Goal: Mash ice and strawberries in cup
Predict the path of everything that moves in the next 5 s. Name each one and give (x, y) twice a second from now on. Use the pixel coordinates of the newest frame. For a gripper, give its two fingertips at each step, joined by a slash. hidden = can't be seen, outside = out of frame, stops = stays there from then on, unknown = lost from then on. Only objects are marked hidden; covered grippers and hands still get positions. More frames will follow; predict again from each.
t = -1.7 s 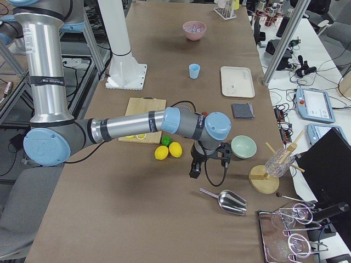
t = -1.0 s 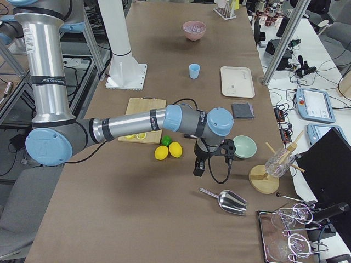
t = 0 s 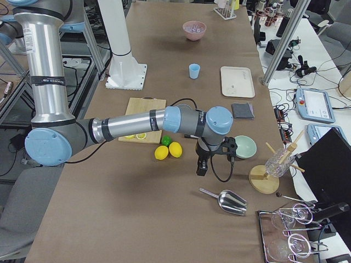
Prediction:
robot's left gripper: outside outside outside outside outside outside/(199, 0) outside outside (201, 4)/(200, 9) (200, 17)/(198, 22) (198, 24)/(196, 28)
robot's right gripper: (200, 153)/(199, 172) (199, 155)/(198, 174) (198, 156)/(197, 175) (196, 157)/(195, 176) stops

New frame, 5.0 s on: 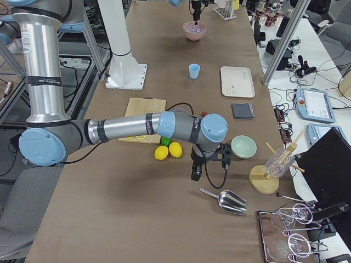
robot's left gripper: (198, 23)/(196, 28) (200, 27)/(198, 32) (200, 30)/(197, 34) (199, 30)/(197, 34) (198, 29)/(195, 34) (197, 29)/(195, 33) (198, 30)/(195, 34) (197, 31)/(195, 34) stops

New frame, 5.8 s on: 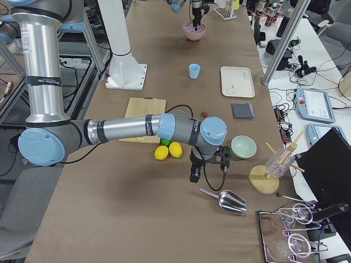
clear ice cube: (199, 31) (199, 31) (199, 31) (199, 31) (199, 31) (200, 29) (200, 22) (203, 28) (204, 41) (197, 59) hidden
robot's left gripper: (199, 28)/(196, 33) (200, 29)/(197, 34) (201, 30)/(198, 34) (201, 31)/(199, 34) (200, 32)/(199, 34) (200, 32)/(199, 33) (200, 23)/(199, 25) (205, 24)/(205, 25) (204, 43)/(203, 44) (197, 60)/(196, 61) (196, 63)/(196, 64)

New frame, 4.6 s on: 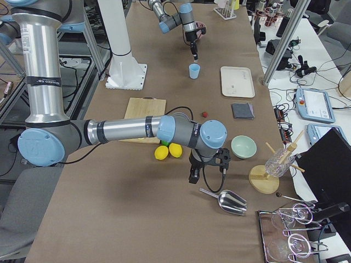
robot's left gripper: (197, 61)/(196, 61) (196, 63)/(196, 64) (196, 57)/(195, 60) (200, 35)/(198, 40) (200, 20)/(197, 27) (203, 21)/(199, 27) (202, 21)/(199, 28) (200, 24)/(198, 30) (198, 25)/(196, 32) (197, 26)/(195, 32) (197, 28)/(195, 34)

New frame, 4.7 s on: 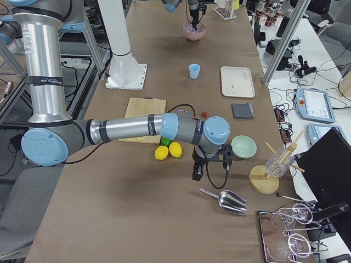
robot's left gripper: (197, 27)/(195, 33) (196, 28)/(194, 34) (196, 29)/(194, 34) (196, 30)/(194, 34) (196, 30)/(195, 32) (199, 25)/(199, 25) (200, 25)/(199, 26) (199, 24)/(198, 28) (197, 27)/(196, 31) stops

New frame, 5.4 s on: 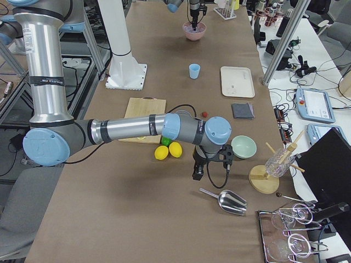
clear ice cube: (195, 30) (195, 30) (195, 30) (195, 30) (195, 30) (195, 30) (195, 30) (195, 30) (195, 30) (200, 29) (205, 27)
robot's left gripper: (196, 29)/(194, 33) (196, 29)/(195, 33) (196, 30)/(195, 33) (196, 31)/(195, 33) (196, 31)/(196, 32) (196, 30)/(195, 32) (196, 29)/(195, 32) (195, 30)/(194, 33) (195, 31)/(194, 33) (195, 29)/(194, 31) (201, 22)/(200, 23)

